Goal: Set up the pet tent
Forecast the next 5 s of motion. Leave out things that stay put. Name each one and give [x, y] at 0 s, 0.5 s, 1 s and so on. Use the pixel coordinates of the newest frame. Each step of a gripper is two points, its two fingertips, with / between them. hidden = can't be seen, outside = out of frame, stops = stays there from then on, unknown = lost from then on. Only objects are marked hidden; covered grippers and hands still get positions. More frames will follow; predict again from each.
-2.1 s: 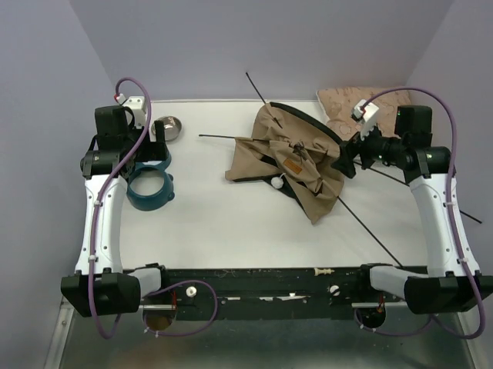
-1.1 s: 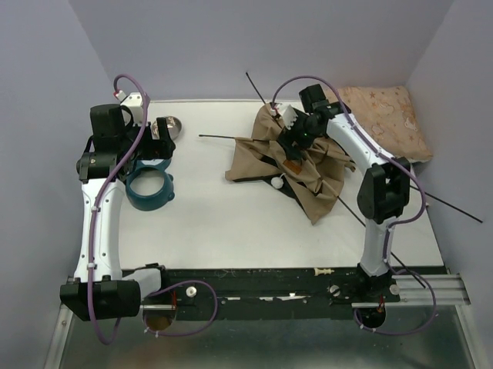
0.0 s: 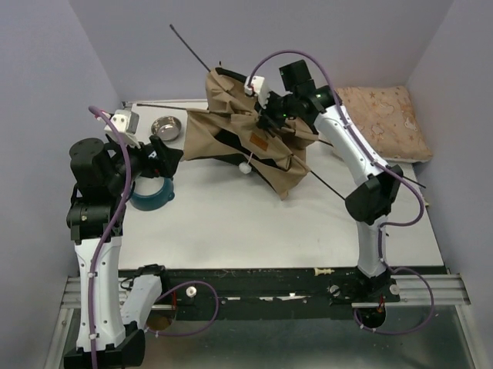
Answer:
tan fabric pet tent with black poles: [250, 132] [238, 147] [238, 147] [238, 147] [238, 147] [238, 147] [237, 147] [224, 134] [211, 128] [203, 125] [201, 123]
robot's left gripper: [156, 145]/[182, 150] [167, 160]/[189, 161] [173, 162]/[194, 165] [181, 168]/[202, 171] [182, 168]/[198, 173] [162, 135]/[182, 145] [156, 149]/[174, 160] [195, 167]/[208, 178] [235, 156]/[245, 168] [231, 176]/[245, 192] [234, 167]/[248, 178]
robot's right gripper: [258, 125]/[258, 125] [235, 138]/[243, 117] [317, 188]/[327, 166] [340, 233]/[345, 219] [334, 213]/[334, 213] [322, 196]/[329, 183] [335, 238]/[339, 230] [312, 192]/[312, 192] [299, 186]/[299, 186] [282, 182]/[282, 182] [278, 185]/[278, 185]

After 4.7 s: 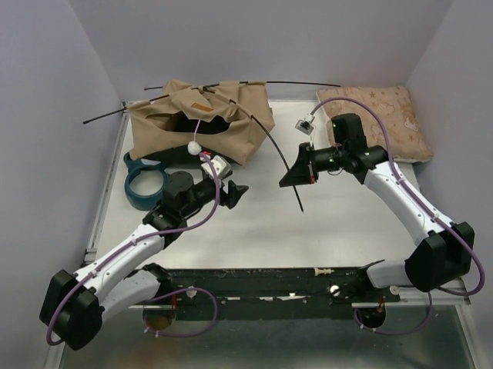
tan fabric pet tent with black poles: [201, 124] [201, 123] [201, 124] [202, 124] [203, 124] [203, 128] [205, 133] [214, 135] [214, 140] [216, 159] [217, 160]
robot's left gripper: [234, 171]/[248, 186] [236, 166]/[249, 177] [241, 161]/[249, 167] [239, 162]/[249, 169] [241, 163]/[245, 166] [248, 167]/[248, 167] [255, 192]/[255, 192] [262, 204]/[262, 204] [259, 208]/[259, 208] [254, 208]/[254, 208] [252, 211]/[252, 211]
robot's right gripper: [280, 183]/[280, 183] [277, 184]/[277, 184] [277, 186]/[277, 186] [277, 185]/[277, 185] [277, 186]/[277, 186] [275, 180]/[275, 180] [266, 176]/[266, 176] [253, 166]/[253, 166] [252, 177]/[252, 177] [274, 201]/[278, 196] [291, 222]/[290, 220]

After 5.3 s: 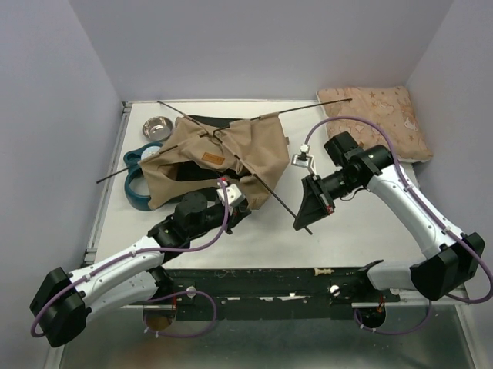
tan fabric pet tent with black poles: [217, 161] [209, 153] [222, 139] [220, 135] [218, 133] [217, 132] [217, 131] [217, 129] [216, 126] stops
robot's left gripper: [252, 211]/[252, 211] [256, 211]/[256, 211] [264, 214]/[264, 214] [263, 214]/[263, 214] [262, 214]/[262, 214] [262, 213]/[262, 213] [261, 209]/[261, 209] [257, 206]/[257, 206] stops
robot's right gripper: [294, 227]/[294, 227] [278, 213]/[278, 213] [252, 186]/[252, 186] [252, 180]/[252, 180] [252, 181]/[252, 181] [252, 182]/[252, 182] [252, 181]/[252, 181] [253, 180]/[253, 180] [254, 176]/[254, 176] [252, 172]/[252, 172] [250, 169]/[250, 169]

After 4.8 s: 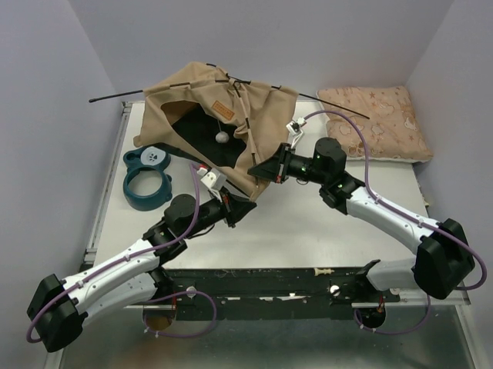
tan fabric pet tent with black poles: [217, 124] [217, 124] [216, 124] [216, 123] [216, 123] [216, 122] [216, 121] [216, 121] [213, 130] [212, 140] [212, 143]
robot's left gripper: [257, 204]/[257, 204] [258, 202]/[258, 202] [257, 200]/[257, 200] [258, 199]/[258, 199] [255, 197]/[255, 197] [256, 196]/[256, 196] [259, 195]/[259, 195] [261, 193]/[261, 193] [256, 201]/[263, 209] [244, 189]/[252, 194] [262, 180]/[266, 182]
robot's right gripper: [250, 169]/[250, 169] [249, 169]/[249, 169] [248, 170]/[248, 170] [247, 170]/[247, 170] [247, 172]/[247, 172] [246, 171]/[246, 171] [246, 168]/[246, 168] [247, 169]/[247, 169] [255, 180]/[255, 180] [261, 192]/[261, 192] [265, 193]/[265, 193]

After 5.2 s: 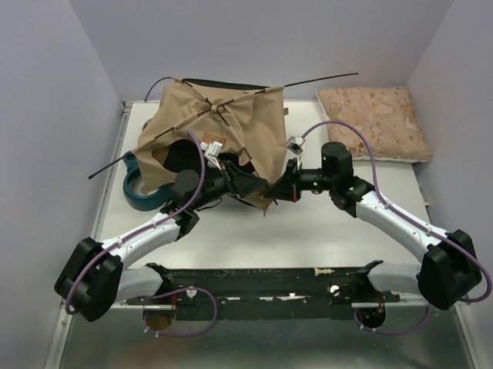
tan fabric pet tent with black poles: [212, 144] [211, 144] [206, 145] [207, 146] [210, 147] [204, 148] [195, 146] [195, 141] [187, 134] [185, 126] [184, 121]
robot's left gripper: [264, 179]/[267, 180] [268, 183]/[271, 183] [261, 190]/[264, 193] [268, 186]/[271, 186] [266, 177]/[268, 177] [251, 161]/[254, 160] [268, 186]/[272, 186] [266, 175]/[266, 175] [267, 159]/[267, 159] [268, 143]/[268, 143] [272, 127]/[272, 127]
robot's right gripper: [265, 194]/[265, 194] [265, 194]/[265, 194] [265, 194]/[265, 194] [267, 190]/[267, 190] [267, 195]/[267, 195] [267, 201]/[267, 201] [265, 199]/[265, 199] [267, 200]/[273, 188] [267, 210]/[277, 199] [257, 201]/[268, 186] [250, 187]/[263, 171]

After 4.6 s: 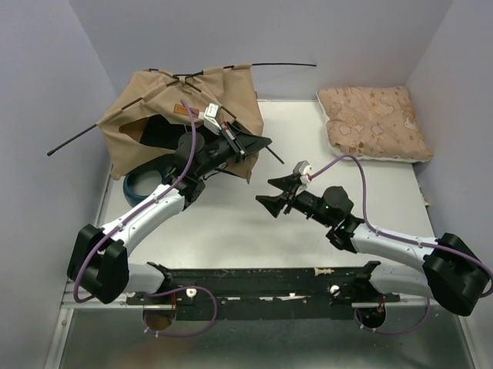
tan fabric pet tent with black poles: [185, 125] [184, 120] [184, 117] [186, 118] [189, 121] [192, 124] [194, 128] [197, 131] [202, 134] [205, 137] [206, 139]
robot's left gripper: [269, 138]/[269, 138] [272, 127]/[272, 127] [272, 126]/[272, 126] [254, 132]/[254, 132] [250, 144]/[250, 144] [252, 149]/[252, 149] [253, 155]/[253, 155] [255, 162]/[255, 162] [256, 171]/[256, 171] [260, 175]/[260, 175] [261, 177]/[261, 177]
robot's right gripper: [256, 196]/[268, 180] [248, 182]/[260, 167] [245, 170]/[249, 165] [258, 173]/[258, 173] [261, 179]/[261, 179] [260, 183]/[260, 183] [260, 186]/[260, 186] [258, 193]/[258, 193] [260, 198]/[260, 198] [260, 201]/[260, 201] [258, 206]/[260, 201]

